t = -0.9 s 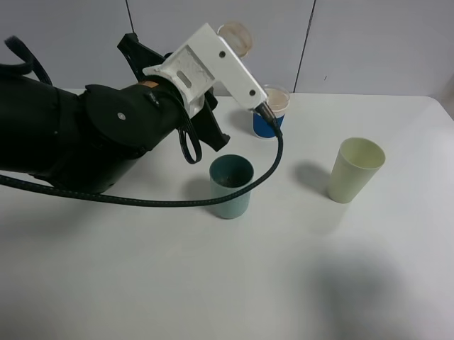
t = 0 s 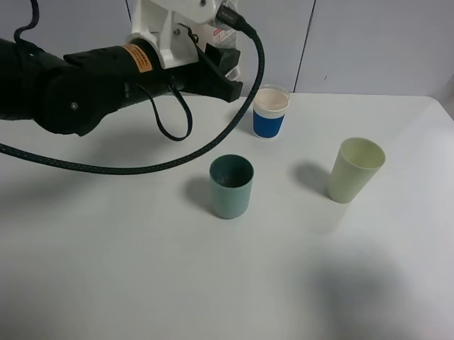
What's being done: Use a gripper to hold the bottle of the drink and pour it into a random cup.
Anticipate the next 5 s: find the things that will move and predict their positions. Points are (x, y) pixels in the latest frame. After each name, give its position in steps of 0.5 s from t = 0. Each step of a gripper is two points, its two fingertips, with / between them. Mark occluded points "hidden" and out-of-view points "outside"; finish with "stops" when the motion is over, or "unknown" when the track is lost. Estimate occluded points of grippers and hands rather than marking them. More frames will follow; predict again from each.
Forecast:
clear plastic drink bottle: (215, 37) (154, 65) (121, 113) (130, 137) (136, 151) (139, 154) (141, 156) stops
black robot gripper: (239, 64)/(190, 44) (178, 93)/(134, 75) (143, 135)/(104, 117) (149, 156)/(112, 139) (154, 168)/(116, 149) (156, 162)/(109, 138) (148, 146)/(98, 120) (137, 123)/(84, 95) (113, 83)/(51, 64) (74, 76)/(19, 63) (35, 85)/(0, 71)

